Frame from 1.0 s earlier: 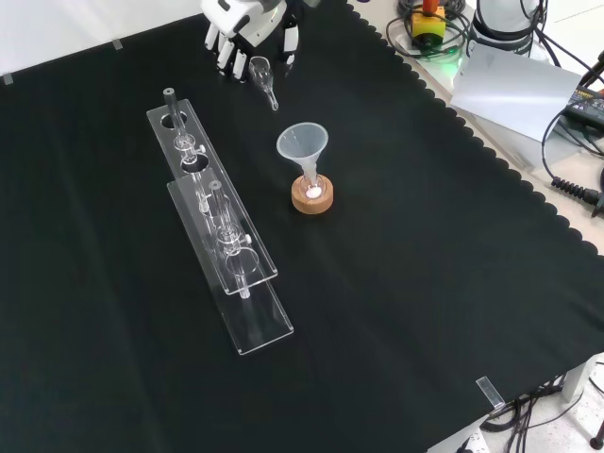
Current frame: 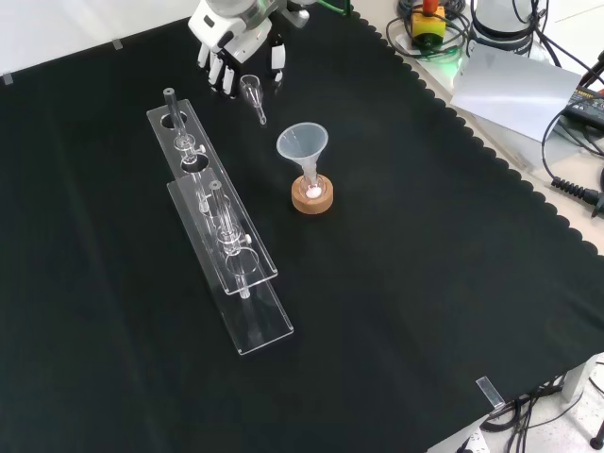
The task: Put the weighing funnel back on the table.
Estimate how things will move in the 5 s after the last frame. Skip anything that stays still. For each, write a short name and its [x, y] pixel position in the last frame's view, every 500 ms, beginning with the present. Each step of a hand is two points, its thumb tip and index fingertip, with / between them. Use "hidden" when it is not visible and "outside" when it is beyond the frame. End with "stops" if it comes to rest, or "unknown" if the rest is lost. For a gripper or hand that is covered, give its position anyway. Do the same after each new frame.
glass weighing funnel: [253, 96] [247, 109] [246, 121] [250, 129] [254, 138] [259, 146] stops
white robot hand: [276, 92]/[233, 98] [269, 104]/[227, 109] [268, 117]/[227, 123] [271, 125]/[232, 131] [274, 132]/[236, 139] [277, 140]/[241, 147] [279, 142]/[242, 151] [277, 142]/[241, 152] [277, 142]/[240, 152] [277, 140]/[235, 149] [277, 139]/[231, 147]

